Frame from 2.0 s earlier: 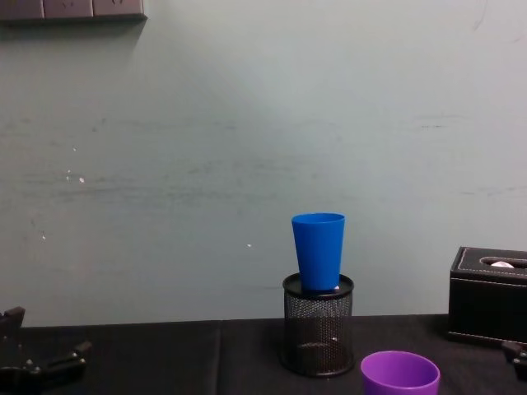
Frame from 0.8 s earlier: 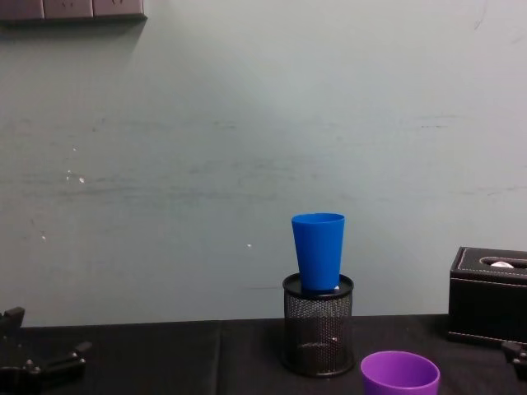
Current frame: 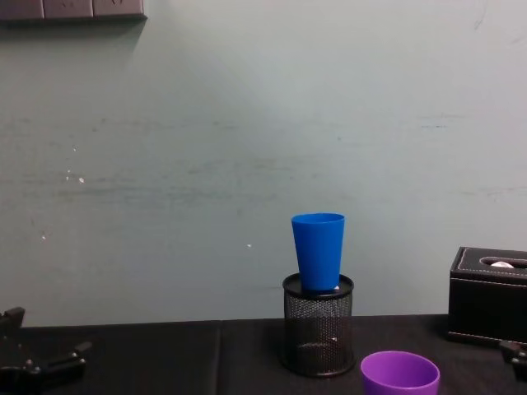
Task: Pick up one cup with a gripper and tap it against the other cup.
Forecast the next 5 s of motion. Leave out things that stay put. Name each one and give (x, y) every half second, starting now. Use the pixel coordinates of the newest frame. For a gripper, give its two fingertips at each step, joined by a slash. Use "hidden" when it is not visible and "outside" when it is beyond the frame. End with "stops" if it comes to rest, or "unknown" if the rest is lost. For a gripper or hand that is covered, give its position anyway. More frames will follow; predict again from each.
robot's right gripper: (506, 352)/outside (504, 359)/outside (496, 379)/outside outside outside/(495, 380) outside/(469, 389) outside/(461, 385) outside/(461, 386) outside/(462, 385) outside/(455, 386) outside/(440, 372)

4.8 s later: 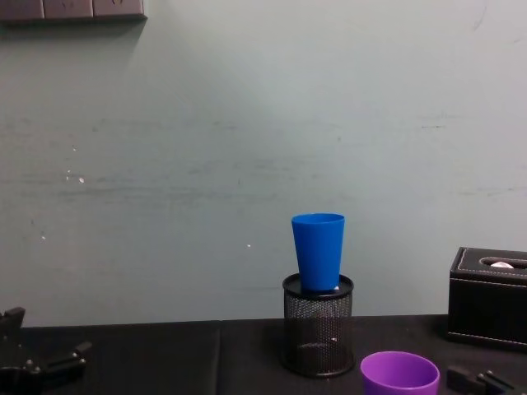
purple plastic cup: (399, 393) (399, 393) (399, 393) (399, 393) (399, 393) (399, 393) (399, 393) (399, 393) (399, 393) (400, 386) (403, 375)
robot's right gripper: outside/(448, 378) outside/(433, 371) outside/(423, 366) outside/(412, 364) (363, 393)/(411, 365) (367, 391)/(406, 367) (368, 390)/(406, 367) (368, 390)/(406, 367) (368, 390)/(406, 367) (369, 386)/(406, 362) (371, 367)/(409, 343)

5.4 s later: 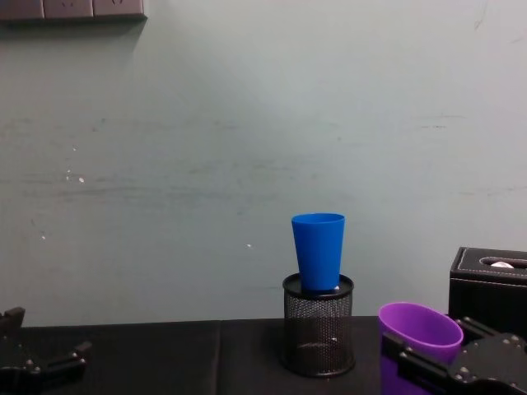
purple plastic cup: (416, 355) (405, 329) (395, 303) (385, 277) (374, 258) (366, 248) (357, 241) (349, 238) (342, 237) (341, 239) (346, 242)
robot's right gripper: (384, 342)/(424, 320) (387, 332)/(426, 312) (372, 288)/(410, 272) (357, 257)/(394, 243) (349, 239)/(385, 225) (340, 230)/(375, 216) (332, 223)/(366, 210) (324, 223)/(357, 209) (319, 221)/(351, 207) (318, 221)/(350, 207) (323, 224)/(355, 210)

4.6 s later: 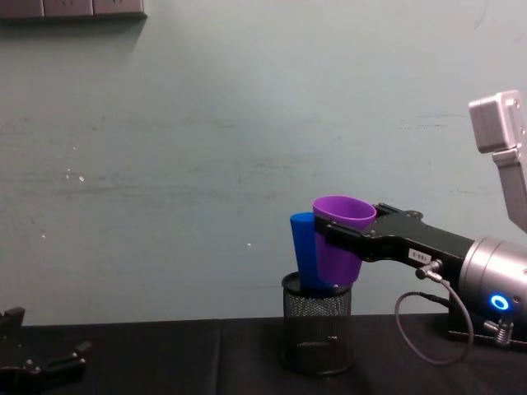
purple plastic cup: (342, 239) (347, 243) (356, 251) (360, 255) (364, 258) (365, 262) (365, 265) (372, 285) (384, 317) (394, 347) (400, 374)
robot's right gripper: (319, 221)/(351, 208) (322, 225)/(355, 211) (330, 233)/(363, 218) (339, 242)/(372, 225) (338, 241)/(372, 225) (338, 240)/(372, 224) (338, 241)/(371, 225) (351, 266)/(384, 249) (363, 294)/(397, 274) (363, 334)/(396, 311) (372, 360)/(405, 337)

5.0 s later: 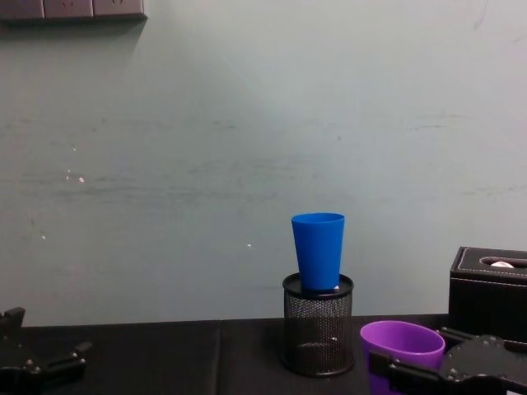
purple plastic cup: (400, 374) (399, 381) (398, 386) (397, 390) stops
robot's right gripper: (372, 360)/(405, 337) (371, 372)/(403, 347) (368, 378)/(401, 354) (367, 386)/(400, 361) (366, 388)/(399, 363) (367, 388)/(399, 364) (366, 388)/(399, 363) (366, 388)/(399, 363) (366, 388)/(399, 363) (366, 388)/(399, 363) (362, 393)/(405, 360)

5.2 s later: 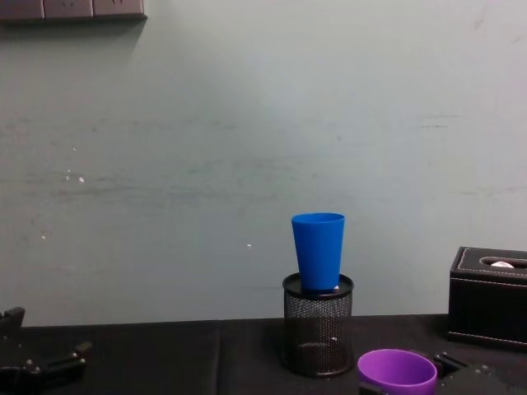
robot's right gripper: (361, 393)/(406, 360) (362, 390)/(407, 356) (366, 366)/(412, 332) (369, 344)/(414, 311) (381, 338)/(429, 311) (414, 322)/(469, 304) (440, 322)/(501, 307) (446, 338)/(510, 323) (449, 352)/(513, 341) (441, 359)/(503, 347) (434, 359)/(494, 345)

